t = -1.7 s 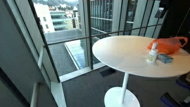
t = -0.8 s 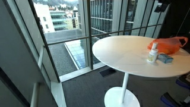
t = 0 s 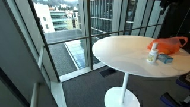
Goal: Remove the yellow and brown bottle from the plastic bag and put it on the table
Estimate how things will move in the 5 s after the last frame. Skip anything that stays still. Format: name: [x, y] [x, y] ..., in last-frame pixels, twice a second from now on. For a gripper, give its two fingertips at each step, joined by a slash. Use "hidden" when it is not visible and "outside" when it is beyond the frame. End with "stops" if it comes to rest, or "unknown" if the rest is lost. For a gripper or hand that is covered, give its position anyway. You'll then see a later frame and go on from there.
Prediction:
gripper: [172, 14]/[162, 15] [175, 20]/[164, 21] [173, 31]/[162, 31] [172, 33]/[161, 34] [173, 35]/[161, 35] [172, 39]/[162, 38] [170, 42]/[161, 41] [171, 45]/[163, 44] [171, 47]/[163, 46] [172, 49]/[162, 47] [174, 51]/[163, 49]

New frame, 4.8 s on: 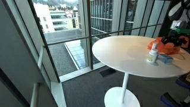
yellow and brown bottle: [166, 49] [166, 48] [166, 47] [165, 42] [164, 38] [167, 37] [168, 37] [167, 37] [165, 38] [157, 38] [151, 44]
orange plastic bag: [167, 46] [164, 45] [162, 45] stops
gripper: [173, 50]/[162, 49] [172, 51]/[164, 50] [169, 48]/[164, 47] [167, 43]/[162, 42] [168, 40]/[163, 39] [173, 40]/[168, 39] [175, 39]/[170, 38] [175, 39]/[169, 39] [173, 40]/[168, 39] [165, 40]/[161, 40] [156, 44]/[152, 45]

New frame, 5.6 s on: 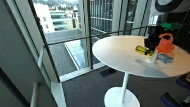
yellow and brown bottle: [145, 51] [147, 54] [149, 54] [148, 54] [146, 55] [144, 57] [144, 59] stops
gripper: [152, 52]/[148, 53] [155, 55]/[151, 56] [156, 55]/[152, 56] [156, 55]/[152, 56] [153, 56]/[150, 57] [152, 58]/[149, 59] [152, 58]/[148, 60] [154, 55]/[147, 58] [151, 49]/[144, 52] [151, 42]/[144, 45] [159, 37]/[151, 38]

